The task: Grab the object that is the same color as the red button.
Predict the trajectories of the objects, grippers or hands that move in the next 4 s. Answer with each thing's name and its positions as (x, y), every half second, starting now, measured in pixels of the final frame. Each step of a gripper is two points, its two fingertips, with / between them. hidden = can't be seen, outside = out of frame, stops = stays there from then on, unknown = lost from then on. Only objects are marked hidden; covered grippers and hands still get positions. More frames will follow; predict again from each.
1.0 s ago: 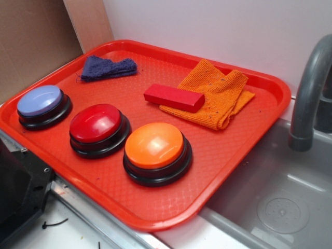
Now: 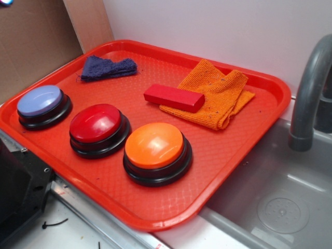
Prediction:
red rectangular block: (174, 98) (174, 98) (174, 98) (174, 98) (174, 98) (175, 98) (162, 76) (137, 31) hidden
robot's right gripper: (11, 6)/outside (85, 45)/(134, 24) (136, 83)/(170, 62) (154, 99)/(185, 81) (159, 107)/(187, 89) (165, 108)/(187, 93) (149, 84)/(176, 72) (120, 27)/(152, 21) outside

